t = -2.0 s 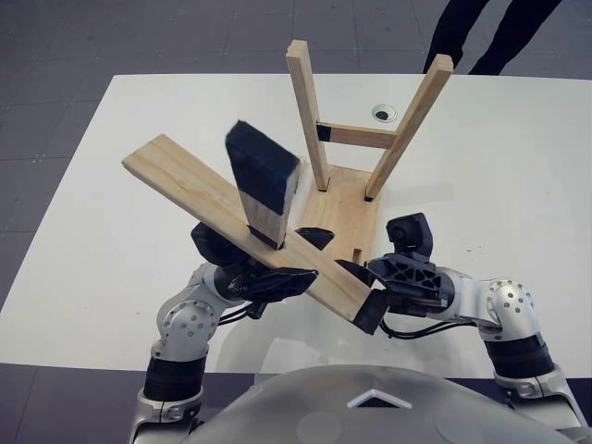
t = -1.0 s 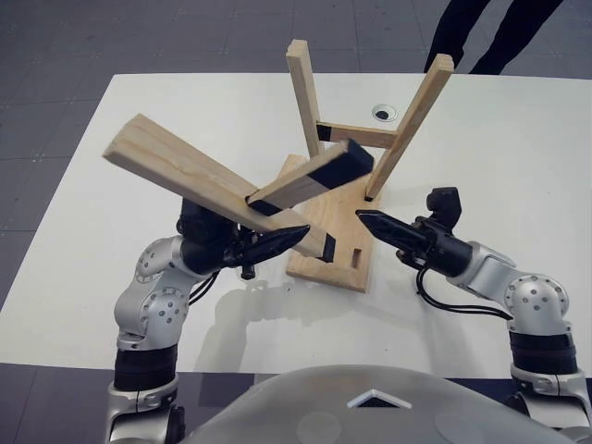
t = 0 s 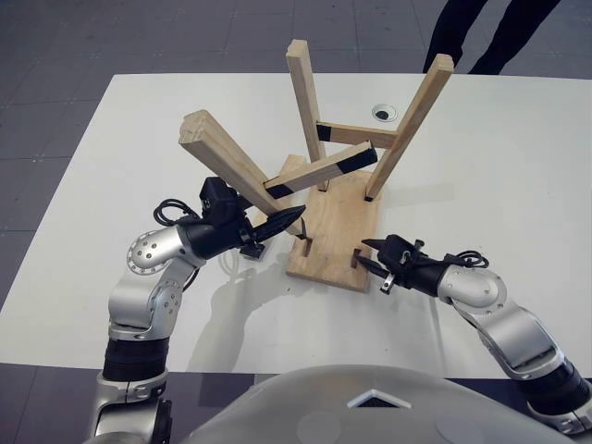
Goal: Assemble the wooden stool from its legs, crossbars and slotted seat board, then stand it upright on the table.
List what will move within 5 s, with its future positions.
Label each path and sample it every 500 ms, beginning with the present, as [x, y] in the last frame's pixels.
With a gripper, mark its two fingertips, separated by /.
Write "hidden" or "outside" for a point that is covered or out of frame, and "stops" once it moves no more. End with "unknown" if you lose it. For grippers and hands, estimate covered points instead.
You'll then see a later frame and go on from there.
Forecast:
wooden leg with taped crossbar: [263, 173] [270, 186] [275, 193] [288, 197] [296, 198] [298, 201] [305, 204] [313, 211] [318, 222] [319, 229] [319, 237]
left gripper: [279, 189]/[305, 206] [285, 202]/[310, 220] [290, 207]/[313, 227] [303, 210]/[325, 231] [308, 209]/[330, 232] [309, 212]/[329, 235] [312, 214]/[331, 238] [321, 217]/[336, 241] [328, 222]/[339, 247] [324, 232]/[336, 258] [319, 241]/[333, 269]
right gripper: [362, 241]/[355, 256] [361, 248]/[355, 264] [371, 250]/[366, 266] [377, 249]/[372, 265] [377, 249]/[372, 265] [377, 249]/[372, 265] [379, 249]/[373, 265] [380, 250]/[374, 266] stops

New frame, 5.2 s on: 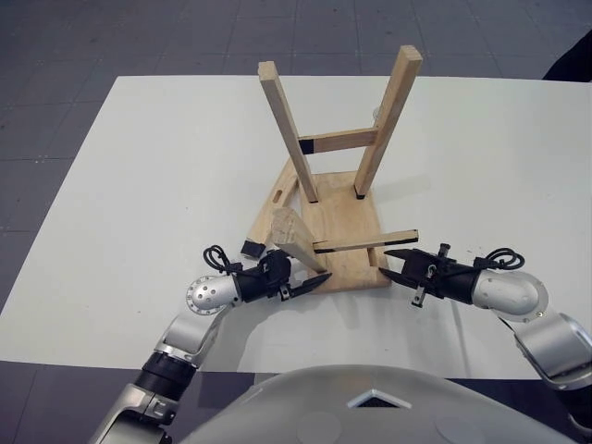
wooden seat board with two legs and crossbar: [341, 184] [341, 184] [341, 184] [341, 184] [341, 184] [341, 184] [340, 184] [340, 183] [338, 177] [330, 156] [331, 150]
wooden leg with taped crossbar: [319, 240] [319, 240] [319, 240] [319, 240] [319, 240] [319, 240] [317, 240] [316, 238] [309, 230] [298, 197] [300, 188]
slotted wooden leg with taped tip: [275, 204] [275, 204] [275, 204] [275, 204] [275, 204] [272, 203] [238, 182] [148, 99] [128, 23] [175, 9] [366, 91]
left gripper: [317, 245]/[332, 274] [300, 234]/[332, 282] [250, 226]/[280, 271] [237, 228]/[276, 258] [239, 227]/[273, 242] [246, 226]/[269, 234] [216, 211]/[241, 216] [130, 153]/[170, 151] [110, 88]/[162, 90] [142, 68]/[204, 77] [279, 156]/[321, 183]
right gripper: [384, 253]/[378, 268] [384, 253]/[378, 268] [384, 253]/[378, 268] [386, 253]/[379, 269] [388, 256]/[382, 271] [393, 258]/[386, 274] [405, 272]/[398, 287] [377, 291]/[371, 307] [338, 286]/[333, 301] [326, 261]/[321, 275] [337, 256]/[333, 270]

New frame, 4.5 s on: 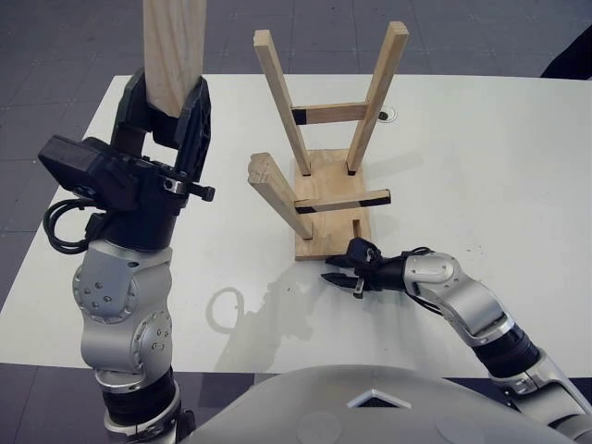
wooden leg with taped crossbar: [298, 197] [300, 188] stops
slotted wooden leg with taped tip: [175, 9] [366, 91] [468, 185] [475, 206] [472, 194] [473, 196] [472, 191] [472, 186] [468, 194] [470, 205] [467, 200]
left gripper: [142, 68]/[204, 77] [279, 156]/[321, 183] [362, 229]/[388, 266] [369, 250]/[389, 288] [370, 245]/[392, 281] [373, 246]/[396, 279] [373, 244]/[395, 277] [372, 241]/[394, 275] [374, 244]/[392, 287] [352, 237]/[370, 292] [315, 237]/[332, 278]
right gripper: [326, 261]/[321, 275] [337, 256]/[333, 270] [362, 269]/[356, 283] [413, 257]/[412, 281] [411, 230]/[425, 270] [385, 224]/[402, 270] [382, 219]/[396, 256] [380, 213]/[391, 242] [378, 218]/[384, 241] [385, 228]/[386, 248] [395, 220]/[391, 240]

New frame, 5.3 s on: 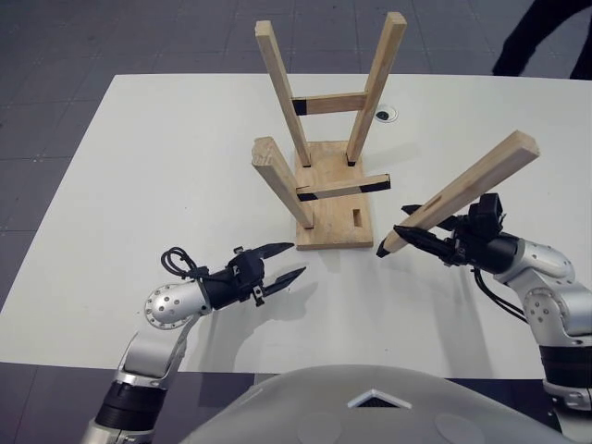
wooden seat board with two legs and crossbar: [331, 147] [332, 144] [332, 140] [333, 136] [333, 136] [333, 136] [332, 135] [332, 142] [336, 165] [339, 174] [351, 157]
wooden leg with taped crossbar: [301, 184] [295, 178] [287, 168] [278, 158] [278, 158] [279, 158] [280, 156] [280, 167] [299, 206] [307, 221] [305, 188]
slotted wooden leg with taped tip: [462, 191] [450, 182] [442, 176] [444, 168] [420, 156] [410, 152] [405, 155] [406, 174] [425, 200] [432, 210] [423, 207]
left gripper: [295, 244]/[306, 267] [287, 234]/[299, 253] [274, 221]/[288, 236] [264, 213]/[279, 227] [272, 216]/[286, 231] [278, 221]/[293, 235] [282, 222]/[296, 238] [285, 227]/[300, 244] [296, 245]/[308, 264] [295, 246]/[308, 268] [303, 274]/[313, 297]
right gripper: [401, 208]/[393, 228] [393, 197]/[386, 217] [386, 189]/[381, 211] [384, 182]/[379, 205] [367, 172]/[362, 194] [361, 168]/[355, 190] [359, 167]/[353, 190] [360, 183]/[354, 209] [374, 207]/[369, 236] [377, 218]/[374, 247] [372, 206]/[367, 232]

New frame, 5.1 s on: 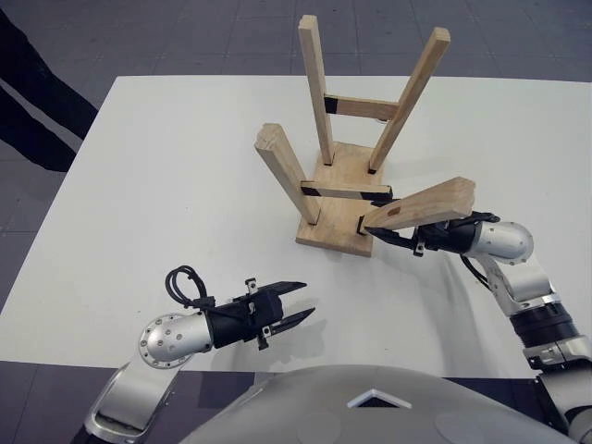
wooden leg with taped crossbar: [304, 177] [304, 169] [304, 169] [304, 169] [303, 169] [302, 166] [301, 164] [301, 161] stops
slotted wooden leg with taped tip: [420, 206] [417, 202] [415, 192] [411, 188] [408, 187] [406, 185] stops
left gripper: [307, 284]/[315, 308] [345, 216]/[362, 247] [348, 182]/[368, 210] [343, 141]/[370, 168] [335, 121]/[357, 138] [374, 155]/[379, 173] [372, 142]/[369, 165] [361, 152]/[359, 173] stops
right gripper: [371, 203]/[364, 228] [372, 199]/[364, 223] [370, 196]/[364, 220] [367, 195]/[361, 219] [366, 194]/[359, 218] stops

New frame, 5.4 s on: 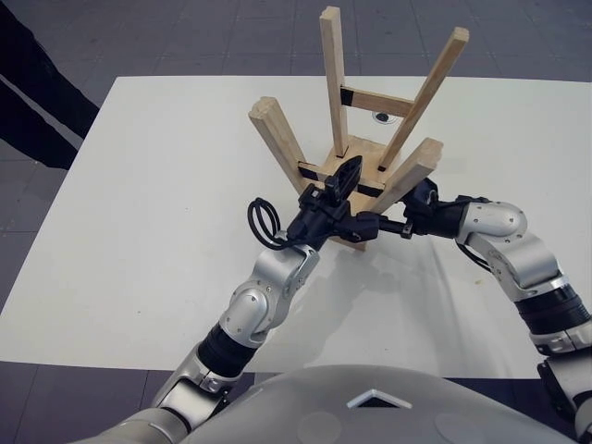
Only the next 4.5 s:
wooden seat board with two legs and crossbar: [364, 145] [376, 148] [376, 151] [373, 154] [372, 154] [372, 154] [372, 154] [384, 156] [385, 153] [385, 145]
wooden leg with taped crossbar: [299, 157] [307, 155] [305, 158] [301, 163] [299, 163] [299, 163] [299, 163] [328, 177] [342, 179] [354, 174]
slotted wooden leg with taped tip: [402, 181] [406, 189] [403, 195] [399, 201] [396, 200] [395, 200] [395, 200] [437, 199] [452, 192] [463, 178]
left gripper: [361, 155]/[358, 172] [367, 158]/[363, 175] [345, 119]/[343, 142] [317, 69]/[317, 101] [129, 12]/[157, 18] [141, 120]/[154, 136] [273, 207]/[275, 212] [315, 222]/[315, 227] [322, 230]/[323, 235] [315, 225]/[316, 229]
right gripper: [364, 191]/[357, 216] [373, 211]/[357, 237] [374, 218]/[354, 245] [372, 222]/[351, 251] [400, 204]/[382, 232] [401, 246]/[388, 269] [355, 277]/[352, 283] [352, 266]/[351, 270] [377, 258]/[376, 262] [392, 250]/[391, 254]

